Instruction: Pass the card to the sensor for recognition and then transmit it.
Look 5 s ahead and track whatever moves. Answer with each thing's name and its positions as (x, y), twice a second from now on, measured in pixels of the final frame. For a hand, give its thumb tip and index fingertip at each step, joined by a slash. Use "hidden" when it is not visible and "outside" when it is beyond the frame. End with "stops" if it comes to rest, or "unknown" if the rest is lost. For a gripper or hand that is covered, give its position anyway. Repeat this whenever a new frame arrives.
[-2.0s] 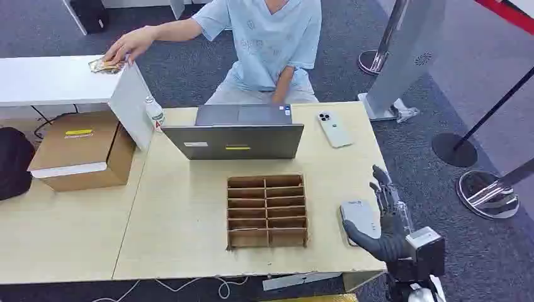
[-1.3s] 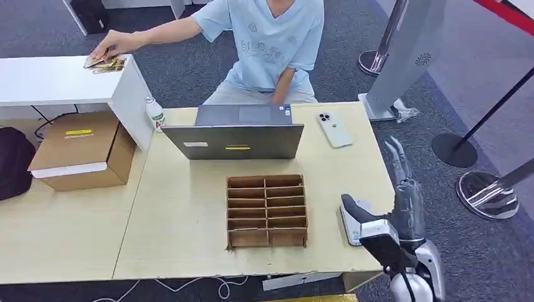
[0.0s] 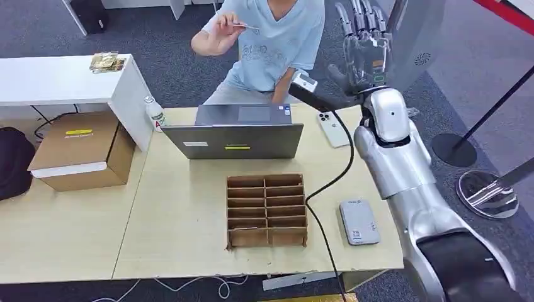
gold card in clear sleeve: (245, 27) (305, 39) (300, 62) (301, 53) (303, 44) (312, 37) (357, 52) (407, 69) (450, 94) (428, 165) (412, 193)
robot hand: (330, 68)/(338, 4) (312, 71)/(308, 9) (305, 73)/(300, 12) (305, 59)/(301, 27) (306, 47)/(306, 32) (318, 39)/(321, 26) (372, 49)/(376, 38) (425, 65)/(431, 54) (470, 89)/(476, 78) (442, 162)/(446, 150) (425, 187)/(427, 176)
human hand on the left: (242, 29)/(239, 22) (295, 42)/(303, 33) (289, 63)/(297, 56) (292, 58)/(297, 48) (292, 53)/(294, 41) (279, 55)/(283, 48) (265, 101)/(262, 107) stops

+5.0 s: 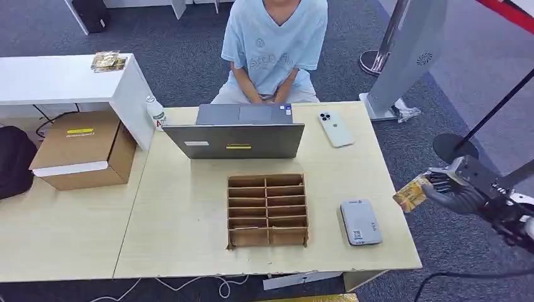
gold card in clear sleeve: (412, 193) (381, 187) (377, 193) (376, 206) (374, 219) (366, 213) (362, 216) (359, 215) (366, 191) (357, 136) (295, 53)
robot hand: (425, 187)/(427, 176) (392, 179)/(392, 169) (387, 186)/(387, 176) (385, 198)/(385, 188) (384, 211)/(382, 200) (375, 205)/(374, 194) (370, 207)/(369, 197) (368, 207)/(366, 197) (377, 184)/(377, 174) (371, 130)/(374, 119) (304, 53)/(306, 39)

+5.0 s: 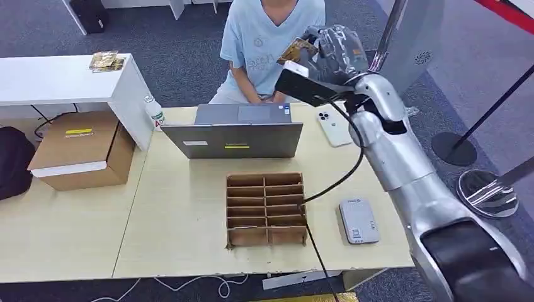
gold card in clear sleeve: (295, 53) (266, 72) (274, 68) (278, 68) (283, 67) (288, 64) (290, 63) hidden hidden hidden hidden
robot hand: (304, 53)/(306, 39) (273, 70)/(268, 56) (279, 64)/(274, 51) (284, 62)/(278, 49) (288, 61)/(282, 48) (293, 60)/(286, 45) (297, 61)/(286, 35) (300, 45)/(292, 0) (348, 89)/(384, 24) (409, 186)/(441, 129) (383, 227)/(432, 192)
human hand on the right: (267, 100)/(268, 107) (268, 100)/(269, 107) (269, 100)/(270, 107) (300, 89)/(298, 97) (307, 82)/(304, 92) (295, 78)/(294, 89) (293, 74)/(290, 82) (282, 66)/(270, 73) (279, 100)/(276, 106) (281, 104)/(280, 110) (281, 104)/(280, 111)

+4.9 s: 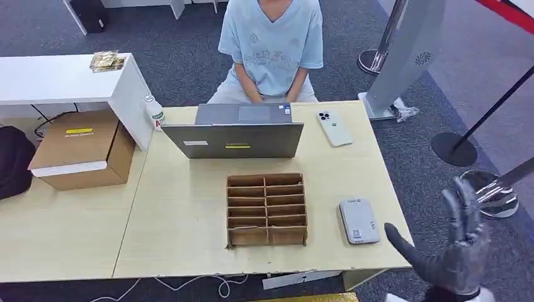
robot hand: (388, 227)/(445, 193) (364, 230)/(383, 191) (359, 237)/(376, 191) (342, 244)/(360, 195) (330, 241)/(346, 192) (322, 240)/(337, 192) (319, 240)/(334, 193) (317, 240)/(329, 194) (311, 241)/(317, 202) (305, 243)/(308, 209) (300, 241)/(299, 214)

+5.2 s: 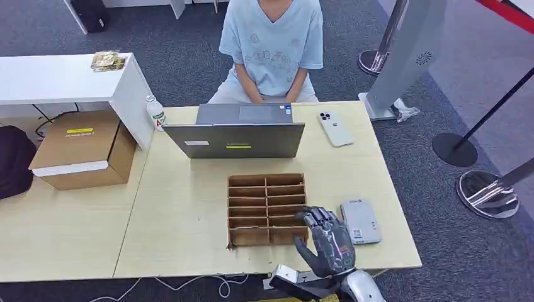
robot hand: (297, 239)/(295, 216) (294, 237)/(292, 210) (292, 235)/(290, 205) (292, 236)/(290, 202) (291, 236)/(290, 206) (291, 235)/(289, 214) (291, 234)/(290, 217) (292, 234)/(290, 220) (293, 232)/(291, 226) stops

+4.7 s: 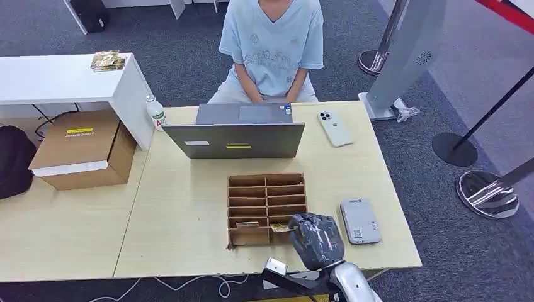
gold card in clear sleeve: (284, 227) (282, 227) (291, 225) (303, 224) (314, 184) (301, 103) (277, 53) (282, 57) (285, 60) (287, 62) (290, 65)
robot hand: (293, 232)/(290, 225) (291, 232)/(289, 225) (304, 232)/(302, 224) (320, 231)/(320, 224) (333, 197)/(333, 189) (318, 114)/(318, 107) (290, 54)/(289, 46) (290, 52)/(287, 41) (296, 48)/(295, 30) (304, 44)/(305, 18) (311, 40)/(314, 5)
human hand on the right: (282, 104)/(281, 111) (282, 104)/(281, 111) (282, 104)/(281, 111) (282, 104)/(281, 111) (282, 104)/(281, 111) (283, 100)/(280, 106) (285, 86)/(278, 92) (285, 69)/(275, 73) (286, 67)/(276, 70) (288, 69)/(279, 71) (290, 71)/(281, 72)

